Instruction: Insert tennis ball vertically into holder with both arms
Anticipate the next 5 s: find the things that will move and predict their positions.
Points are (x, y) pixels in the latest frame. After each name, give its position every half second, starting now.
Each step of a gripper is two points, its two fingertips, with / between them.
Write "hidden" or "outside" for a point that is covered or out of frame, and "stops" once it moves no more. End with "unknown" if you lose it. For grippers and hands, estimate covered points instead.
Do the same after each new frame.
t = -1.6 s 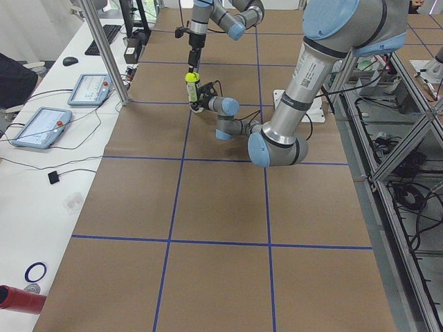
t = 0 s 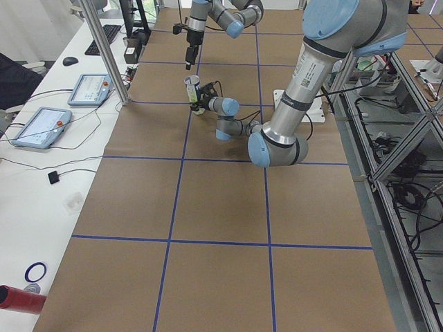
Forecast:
robot's left gripper: (191, 104)/(202, 97) (191, 104)/(203, 96) (191, 105)/(203, 97) (192, 105)/(204, 97) (193, 105)/(205, 97) (194, 106)/(206, 99) (194, 108)/(206, 100) (197, 114)/(209, 105) (208, 120)/(221, 111) (214, 121)/(228, 112) (188, 135)/(202, 122)
robot's right gripper: (187, 70)/(192, 66) (187, 70)/(191, 65) (186, 69)/(190, 64) (185, 68)/(190, 64) (182, 62)/(187, 58) (179, 53)/(183, 50) (179, 41)/(183, 39) (178, 36)/(182, 34) (181, 31)/(184, 29) (185, 21)/(187, 19) (191, 19)/(191, 15)

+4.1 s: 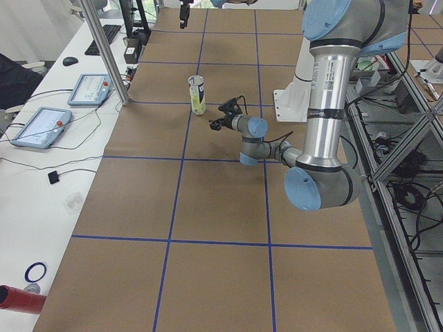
robot's left gripper: (210, 121)/(224, 112) (210, 122)/(224, 113) (184, 140)/(197, 126) (176, 170)/(187, 153) (163, 210)/(175, 190) (166, 229)/(178, 207) (169, 229)/(179, 207) (175, 235)/(182, 211) (178, 237)/(185, 213) stops
robot's right gripper: (182, 30)/(185, 28) (186, 20)/(187, 18) (193, 19)/(193, 15) (202, 18)/(201, 14) (210, 17)/(209, 12) (214, 13)/(213, 8) (213, 12)/(212, 7) (215, 9)/(215, 4) (217, 7)/(218, 2) stops

